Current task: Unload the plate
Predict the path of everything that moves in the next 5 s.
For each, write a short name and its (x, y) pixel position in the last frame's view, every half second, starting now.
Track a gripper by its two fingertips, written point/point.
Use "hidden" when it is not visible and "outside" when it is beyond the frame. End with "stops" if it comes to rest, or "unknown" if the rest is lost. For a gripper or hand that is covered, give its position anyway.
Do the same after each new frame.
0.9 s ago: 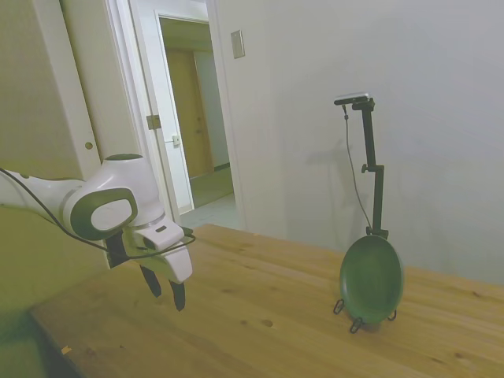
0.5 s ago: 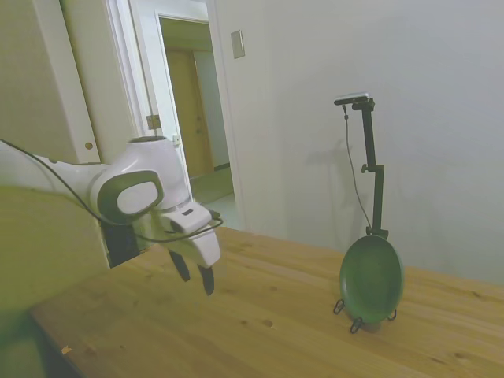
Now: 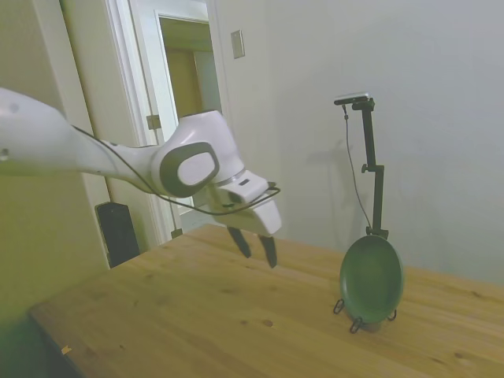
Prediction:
green plate: (372, 280) (372, 280) (372, 280) (372, 280) (372, 280) (371, 280) (371, 280) (371, 280) (370, 278) (358, 270) (319, 248)
black wire plate stand: (365, 301) (365, 301) (365, 301) (365, 301) (365, 301) (365, 301) (365, 301) (365, 301) (364, 299) (360, 294) (354, 293)
gripper: (276, 263)/(253, 255) (321, 248)/(294, 241) (361, 236)/(329, 237) (403, 224)/(364, 232) (418, 244)/(376, 249) (398, 252)/(360, 254) (400, 247)/(363, 250) (408, 249)/(370, 253) (398, 248)/(377, 250) (390, 245)/(385, 246) (379, 230)/(379, 230)

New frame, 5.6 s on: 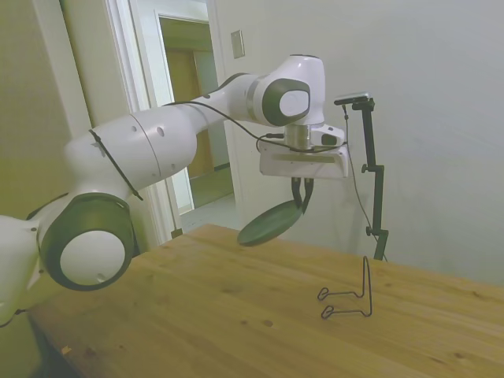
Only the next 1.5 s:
green plate: (271, 223) (258, 250) (245, 277) (238, 294)
gripper: (300, 212)/(300, 212) (285, 245)/(285, 245) (283, 284)/(283, 284) (256, 310)/(256, 310)

